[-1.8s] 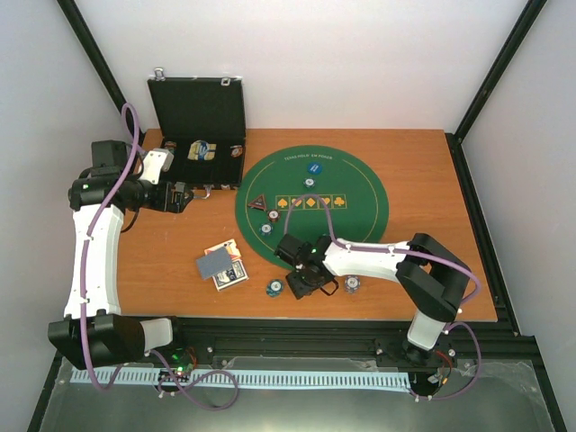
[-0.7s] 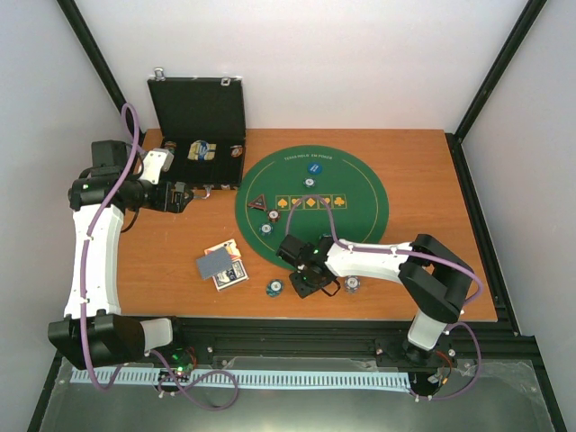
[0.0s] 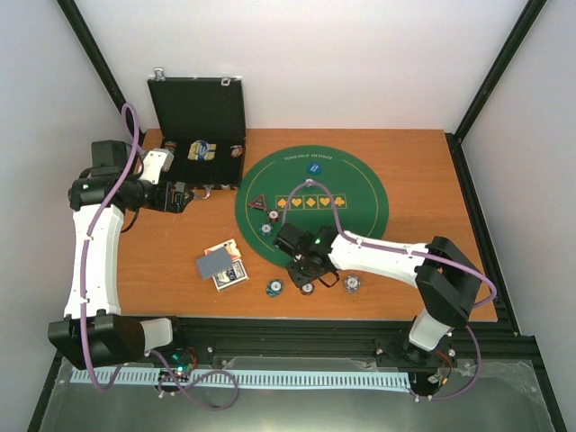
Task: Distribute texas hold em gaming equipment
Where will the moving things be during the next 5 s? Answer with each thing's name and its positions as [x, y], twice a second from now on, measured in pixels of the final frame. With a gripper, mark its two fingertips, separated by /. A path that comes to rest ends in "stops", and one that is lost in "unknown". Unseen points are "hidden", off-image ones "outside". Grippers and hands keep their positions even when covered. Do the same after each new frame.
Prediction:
robot's right gripper: [297, 276]/[309, 270] [306, 281]/[318, 274] [301, 285]/[313, 279] stops

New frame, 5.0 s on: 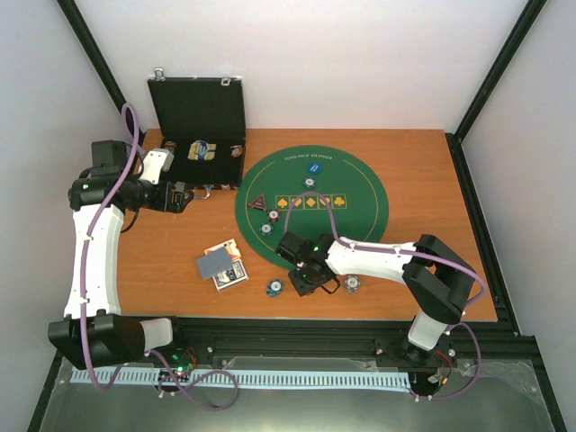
robot's right gripper: [299, 287]/[313, 278] [301, 286]/[312, 279] [297, 266]/[309, 259] [319, 178]/[331, 176] [320, 183]/[331, 181] [317, 183]/[331, 181] [318, 173]/[338, 169] [297, 276]/[320, 264] [297, 292]/[319, 280] [298, 291]/[315, 283] [298, 289]/[312, 282]

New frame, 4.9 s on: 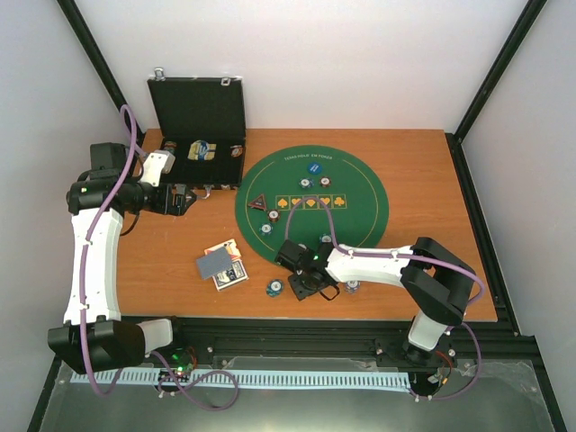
robot's right gripper: [298, 289]/[313, 282] [300, 288]/[311, 282] [301, 275]/[312, 269] [339, 235]/[351, 233] [339, 229]/[351, 228] [339, 230]/[351, 229] [337, 221]/[360, 219] [341, 263]/[367, 261] [341, 278]/[366, 275] [343, 280]/[361, 278] [344, 281]/[359, 280]

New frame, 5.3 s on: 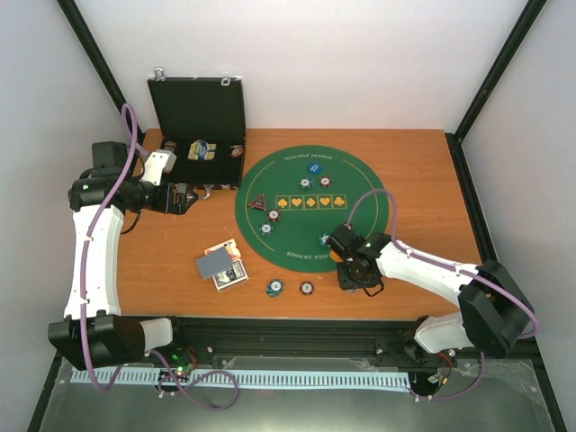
robot's right gripper: [346, 282]/[360, 280] [340, 261]/[354, 260] [283, 209]/[296, 206] [275, 198]/[287, 196] [275, 205]/[286, 203] [272, 201]/[288, 198] [294, 193]/[313, 189] [339, 265]/[364, 261] [339, 282]/[362, 279] [341, 284]/[362, 281] [345, 284]/[360, 283]

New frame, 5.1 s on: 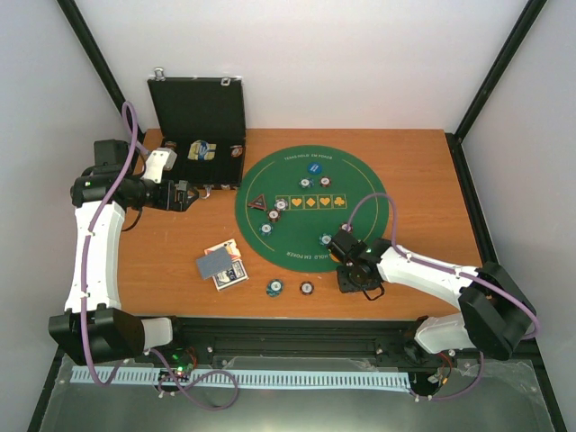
robot's right gripper: [346, 284]/[359, 282] [346, 282]/[359, 281] [335, 236]/[349, 235] [332, 177]/[344, 177] [331, 174]/[343, 174] [329, 176]/[341, 176] [331, 170]/[349, 170] [331, 230]/[358, 227] [339, 276]/[364, 274] [339, 280]/[358, 278] [342, 280]/[359, 279]

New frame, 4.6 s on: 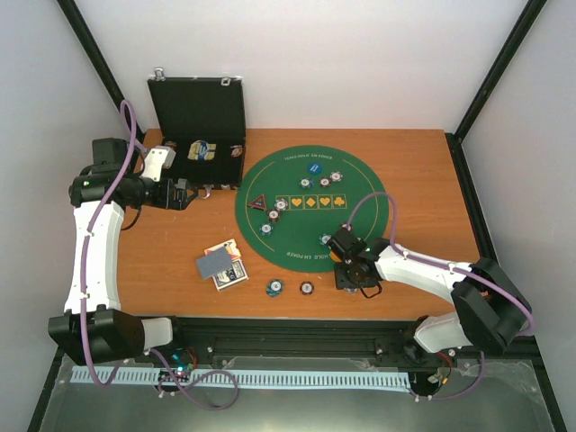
pale purple poker chip: [352, 283] [352, 283] [352, 283] [352, 283] hidden hidden [365, 224] [364, 224] hidden hidden hidden
robot's left gripper: [166, 188]/[197, 193] [166, 188]/[197, 193] [166, 188]/[197, 193] [166, 188]/[196, 193] [166, 188]/[196, 193] [166, 188]/[196, 193] [168, 192]/[197, 199] [180, 213]/[204, 227] [199, 246]/[216, 271] [199, 251]/[213, 279] [201, 252]/[213, 281]
robot's right gripper: [340, 280]/[358, 279] [343, 281]/[359, 280] [344, 281]/[358, 280] [345, 282]/[358, 281] [340, 254]/[354, 253] [361, 227]/[374, 228] [359, 221]/[371, 222] [353, 209]/[380, 213] [326, 222]/[359, 223] [317, 237]/[349, 237] [314, 239]/[346, 238]

